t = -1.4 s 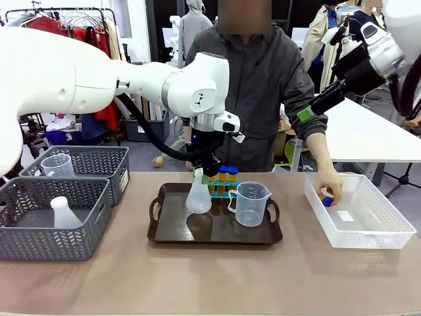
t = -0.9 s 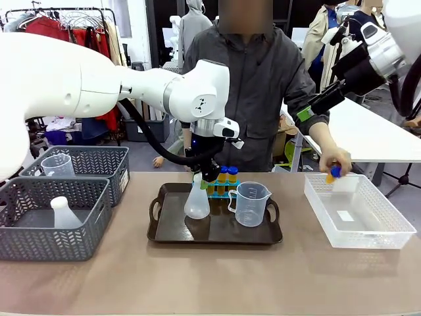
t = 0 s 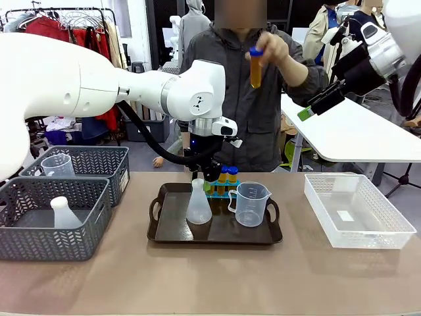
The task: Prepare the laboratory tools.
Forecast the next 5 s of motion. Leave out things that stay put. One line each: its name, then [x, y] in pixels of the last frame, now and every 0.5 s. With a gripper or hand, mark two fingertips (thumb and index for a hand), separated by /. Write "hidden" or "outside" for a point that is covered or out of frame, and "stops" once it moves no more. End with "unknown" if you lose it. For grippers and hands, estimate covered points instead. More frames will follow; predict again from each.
blue-capped test tube of orange liquid: [255, 67] [236, 40] hidden hidden hidden [224, 72] [205, 142] [202, 177] [202, 181] stops
hand on the left: [191, 170]/[188, 176] [191, 171]/[188, 178] [192, 172]/[189, 179] [194, 172]/[190, 180] [195, 172]/[191, 179] [195, 170]/[191, 177] [196, 167]/[193, 173] [198, 165]/[195, 171] [202, 164]/[199, 169] [205, 167]/[202, 173] [207, 168]/[203, 174]
hand on the right: [247, 57]/[258, 49] [230, 28]/[240, 21] outside outside outside [222, 61]/[219, 53] [204, 131]/[201, 132] [204, 165]/[200, 169] [248, 156]/[259, 163] [286, 169]/[290, 173] [283, 171]/[287, 176]
robot's left gripper: [207, 190]/[196, 182] [210, 183]/[191, 171] [209, 178]/[189, 167] [209, 178]/[190, 166] [197, 152]/[178, 141] [169, 133]/[150, 124] [162, 125]/[144, 118] [151, 117]/[140, 108] [155, 114]/[148, 105] [159, 107]/[153, 97] [158, 104]/[151, 94]

